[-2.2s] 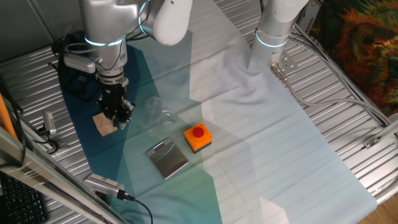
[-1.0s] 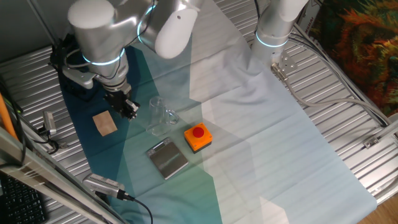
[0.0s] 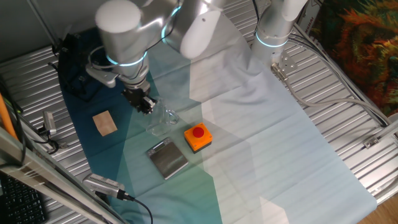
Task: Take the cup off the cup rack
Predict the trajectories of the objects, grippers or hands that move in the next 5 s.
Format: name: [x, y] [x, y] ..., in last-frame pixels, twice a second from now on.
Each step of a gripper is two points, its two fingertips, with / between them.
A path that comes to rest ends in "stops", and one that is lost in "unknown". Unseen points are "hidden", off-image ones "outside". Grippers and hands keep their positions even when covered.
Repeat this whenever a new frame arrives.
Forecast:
gripper: [144, 114]/[140, 111] [144, 115]/[140, 112] [144, 114]/[140, 111] [144, 115]/[140, 112] [143, 113]/[141, 113] [145, 114]/[140, 113] [147, 113]/[143, 111] [158, 112]/[154, 110] [165, 117]/[161, 115] [169, 116]/[164, 114] [171, 116]/[167, 114]

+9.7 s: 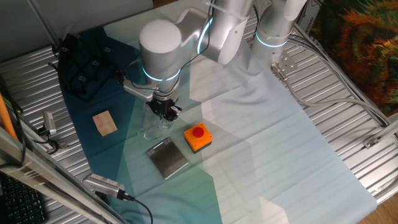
gripper: [167, 121]/[162, 119] [167, 121]/[162, 119] [168, 122]/[163, 120] [168, 126]/[164, 124] [169, 126]/[164, 124] [168, 126]/[164, 124] [168, 127]/[163, 125] stops

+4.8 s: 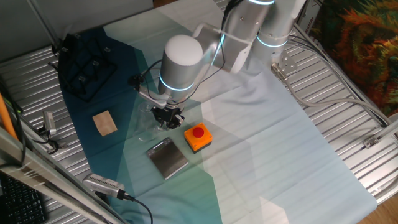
clear plastic measuring cup: [149, 122] [147, 123] [146, 123] [145, 124] [145, 124] [143, 124] [141, 126] [139, 127] [135, 128] [131, 132] [130, 133]
gripper: [166, 129]/[162, 127] [165, 132]/[161, 129] [164, 132]/[160, 129] [163, 133]/[159, 130] [163, 132]/[159, 130] [162, 132]/[159, 131] [161, 131]/[158, 130] [160, 134]/[157, 133] [158, 133]/[155, 132] [154, 137]/[151, 136] [155, 138]/[152, 137]

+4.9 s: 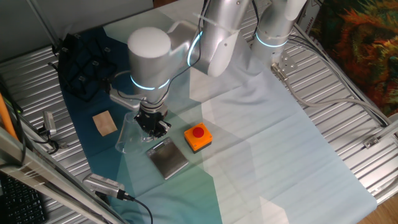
clear plastic measuring cup: [131, 133] [130, 133] [128, 135] [125, 137] [125, 138] [124, 138] [123, 139] [122, 141] [121, 143] [119, 145] [120, 147]
gripper: [154, 138]/[151, 137] [155, 139]/[152, 137] [152, 142]/[149, 140] [149, 143]/[146, 142] [148, 144]/[146, 143] [148, 145]/[145, 144] [147, 145]/[144, 144] [145, 148]/[142, 147] [143, 151]/[140, 150] stops

